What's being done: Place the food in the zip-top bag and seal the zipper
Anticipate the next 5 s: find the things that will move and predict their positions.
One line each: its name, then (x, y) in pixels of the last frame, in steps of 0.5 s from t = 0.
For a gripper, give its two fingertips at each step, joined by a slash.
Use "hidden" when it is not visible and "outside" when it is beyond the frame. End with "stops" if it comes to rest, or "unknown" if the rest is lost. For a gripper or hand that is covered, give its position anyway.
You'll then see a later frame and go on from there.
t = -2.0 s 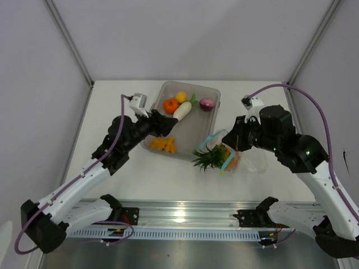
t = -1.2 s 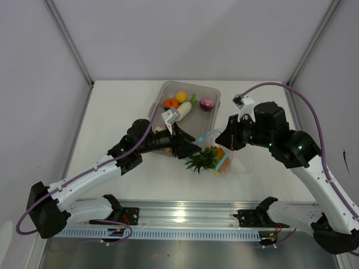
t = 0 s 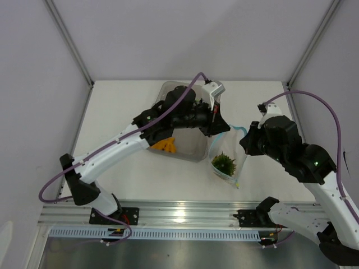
clear zip-top bag with blue zipper: (228, 154) (239, 160) (237, 161) (226, 157) (229, 159) (228, 159) (227, 159) (224, 157) (222, 157) stops
toy pineapple: (224, 165) (237, 165) (234, 163) (227, 164) (231, 169) (231, 169) (230, 169) (228, 169) (226, 168) (225, 167) (223, 166)
white radish with green leaves: hidden hidden hidden hidden hidden (184, 109) (184, 109) (184, 109) (184, 110) (183, 113) (183, 123)
robot's left gripper: (230, 129)/(230, 129) (237, 130)/(237, 130) (238, 132)/(238, 132) (235, 132)/(235, 132) (222, 123)/(235, 135) (192, 92)/(209, 101) (181, 105)/(197, 110) (178, 106)/(193, 109) (176, 107)/(191, 110) (175, 114)/(189, 116) (180, 119)/(188, 120)
robot's right gripper: (240, 141)/(240, 141) (239, 145)/(246, 145) (240, 141)/(245, 141) (242, 141)/(242, 141) (242, 145)/(242, 145) (240, 143)/(240, 143) (239, 143)/(239, 143) (232, 141)/(232, 141) (231, 140)/(231, 140) (231, 138)/(231, 138) (231, 137)/(231, 137)

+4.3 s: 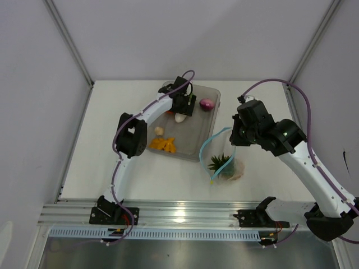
clear zip-top bag with blue zipper: (222, 156) (221, 155) (220, 154) (219, 154) (219, 154) (219, 155) (219, 156) (219, 159) (220, 162) stops
white radish with green leaves: (183, 110) (183, 120) (182, 129) (182, 138) (182, 138) (182, 138) (182, 137) (184, 138) (187, 139) (189, 138) (191, 141)
robot's left gripper: (176, 112)/(190, 115) (178, 117)/(187, 118) (179, 142)/(187, 140) (179, 147)/(194, 140) (166, 122)/(183, 115) (158, 131)/(175, 127) (169, 115)/(180, 126) (172, 120)/(175, 137) (175, 115)/(177, 131) (178, 123)/(180, 140) (188, 126)/(189, 144)
robot's right gripper: (231, 139)/(231, 139) (230, 137)/(230, 137) (232, 139)/(232, 139) (232, 139)/(232, 139) (230, 139)/(230, 139) (230, 141)/(230, 141) (231, 142)/(231, 142) (229, 145)/(229, 145) (231, 148)/(231, 148) (230, 149)/(230, 149) (228, 149)/(228, 149)

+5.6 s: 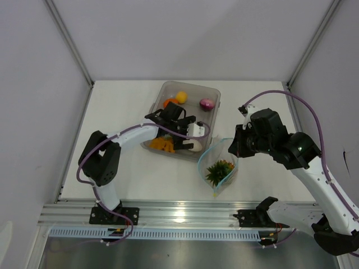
clear zip-top bag with blue zipper: (218, 164) (218, 165) (218, 165) (219, 165) (220, 159) (218, 149) (217, 149) (217, 152) (213, 146) (214, 150) (214, 154)
toy pineapple: (220, 171) (220, 172) (219, 172) (220, 173) (221, 167) (221, 158) (220, 155) (220, 155) (217, 153) (217, 156) (217, 159)
white radish with green leaves: (190, 143) (190, 143) (190, 143) (188, 136) (189, 132) (192, 135) (198, 139) (204, 143) (207, 140) (208, 146) (206, 150)
robot's left gripper: (190, 130)/(189, 148) (183, 135)/(182, 151) (181, 138)/(181, 150) (179, 136)/(181, 145) (166, 114)/(173, 123) (175, 133)/(183, 142) (188, 152)/(197, 159) (199, 161)/(208, 161) (203, 150)/(213, 146) (205, 156)/(215, 152) (201, 160)/(211, 155)
robot's right gripper: (229, 150)/(229, 150) (229, 150)/(229, 150) (228, 150)/(228, 150) (229, 150)/(229, 150) (234, 147)/(234, 147) (233, 135)/(233, 135) (225, 130)/(225, 130) (225, 133)/(225, 133) (221, 138)/(221, 138) (223, 138)/(223, 138) (221, 140)/(221, 140)

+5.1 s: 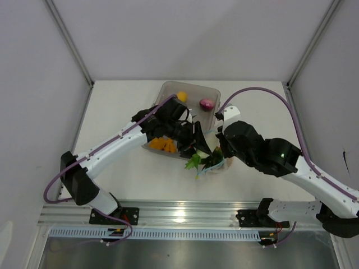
clear zip-top bag with blue zipper: (214, 154) (213, 160) (211, 158) (212, 152) (217, 154) (221, 158) stops
toy pineapple: (217, 159) (214, 166) (214, 165) (214, 162) (218, 164) (224, 168) stops
white radish with green leaves: (206, 151) (212, 159) (216, 153) (217, 152) (221, 154) (226, 157) stops
orange ginger root: (163, 145) (163, 145) (163, 145) (163, 145) (163, 145) (163, 145) (163, 145) (163, 145) (164, 145) (164, 144) (165, 135)
robot's left gripper: (201, 159)/(211, 154) (198, 158)/(215, 147) (174, 148)/(190, 143) (161, 131)/(180, 134) (158, 119)/(177, 121) (166, 129)/(184, 130) (165, 138)/(182, 135) (163, 149)/(179, 146) (164, 152)/(179, 149) (168, 151)/(177, 149) (167, 144)/(177, 143)
robot's right gripper: (220, 141)/(220, 141) (219, 142)/(219, 142) (219, 142)/(219, 142) (222, 135)/(222, 135) (233, 140)/(233, 140) (234, 142)/(234, 142) (233, 142)/(233, 142) stops

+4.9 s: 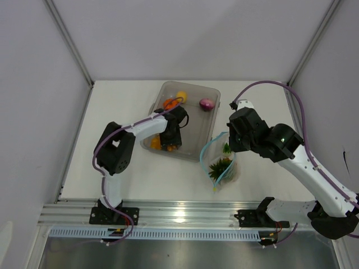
clear zip-top bag with blue zipper: (220, 160) (222, 160) (216, 154) (213, 150) (213, 150) (215, 149) (219, 149) (220, 148) (217, 147) (215, 149) (214, 150)
toy pineapple: (223, 169) (224, 169) (218, 163) (215, 160) (215, 160) (216, 160) (223, 158) (225, 156) (220, 156) (218, 158) (216, 159)
white radish with green leaves: (225, 157) (224, 157) (220, 152) (218, 149) (218, 149) (220, 149) (223, 148) (224, 147) (221, 146) (220, 148) (220, 149)
orange ginger root: (163, 143) (171, 114) (183, 112) (198, 127) (207, 138) (212, 146) (217, 152) (216, 151) (212, 149) (212, 153) (211, 155)
robot's left gripper: (168, 149)/(177, 148) (171, 122)/(180, 121) (188, 126)/(188, 124) (199, 136)/(192, 131) (211, 153)/(207, 147) (212, 158)/(209, 153) (217, 163)/(216, 157) (216, 170)/(218, 159) (205, 161)/(213, 159) (193, 146)/(202, 149) (192, 150)/(198, 151)
robot's right gripper: (230, 143)/(230, 143) (228, 142)/(228, 142) (225, 134)/(225, 134) stops

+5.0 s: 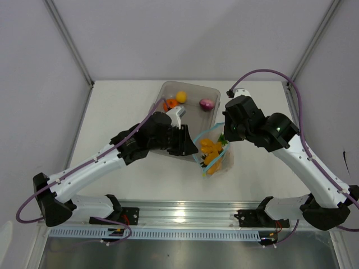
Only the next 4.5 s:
white radish with green leaves: (220, 149) (219, 149) (219, 149) (220, 149) (221, 149) (222, 149) (221, 150) (222, 151) (224, 151) (227, 152)
orange ginger root: (211, 155) (211, 154) (211, 154) (213, 153) (215, 153) (217, 153) (219, 158) (222, 161) (224, 162) (227, 163)
robot's left gripper: (192, 150)/(198, 151) (196, 149)/(204, 150) (195, 149)/(205, 150) (201, 146)/(206, 147) (208, 146)/(208, 146) (215, 143)/(215, 143) (215, 150)/(215, 150) (202, 151)/(221, 152) (190, 138)/(209, 142) (190, 128)/(209, 133)
robot's right gripper: (225, 132)/(225, 132) (224, 133)/(224, 133) (224, 133)/(224, 133) (222, 134)/(222, 134) (222, 133)/(222, 133) (221, 131)/(221, 131) (218, 134)/(218, 134) (226, 137)/(226, 137) (227, 138)/(227, 138) (233, 139)/(233, 139)

